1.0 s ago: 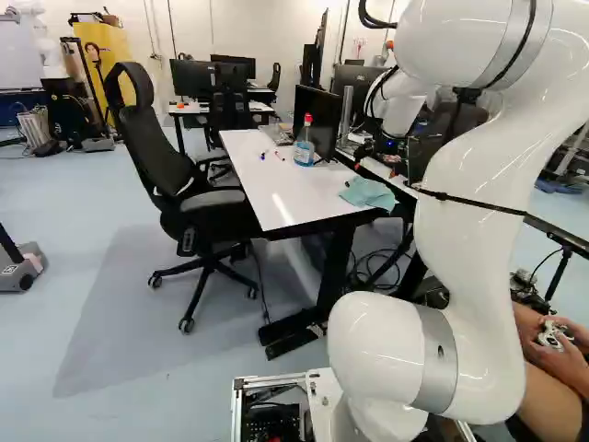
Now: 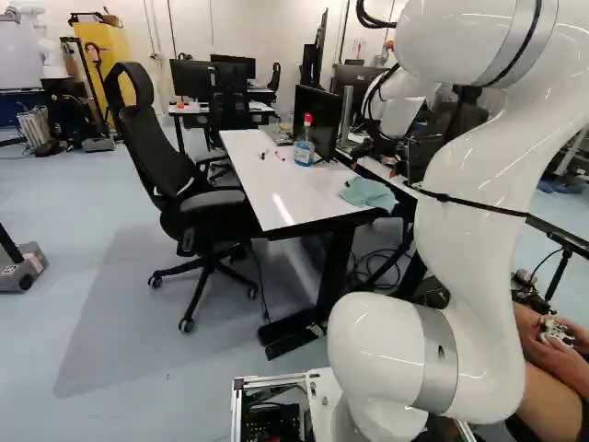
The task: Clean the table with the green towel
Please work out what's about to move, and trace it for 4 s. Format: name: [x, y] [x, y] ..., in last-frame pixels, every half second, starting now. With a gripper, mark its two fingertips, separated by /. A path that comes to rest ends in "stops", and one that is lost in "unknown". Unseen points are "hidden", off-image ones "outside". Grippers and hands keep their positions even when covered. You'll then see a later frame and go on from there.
robot's right gripper: [354, 169]/[387, 177] [349, 170]/[382, 178] [340, 173]/[374, 179] [329, 178]/[364, 183] [317, 185]/[354, 188] [309, 193]/[347, 194] [305, 199]/[344, 199] stops

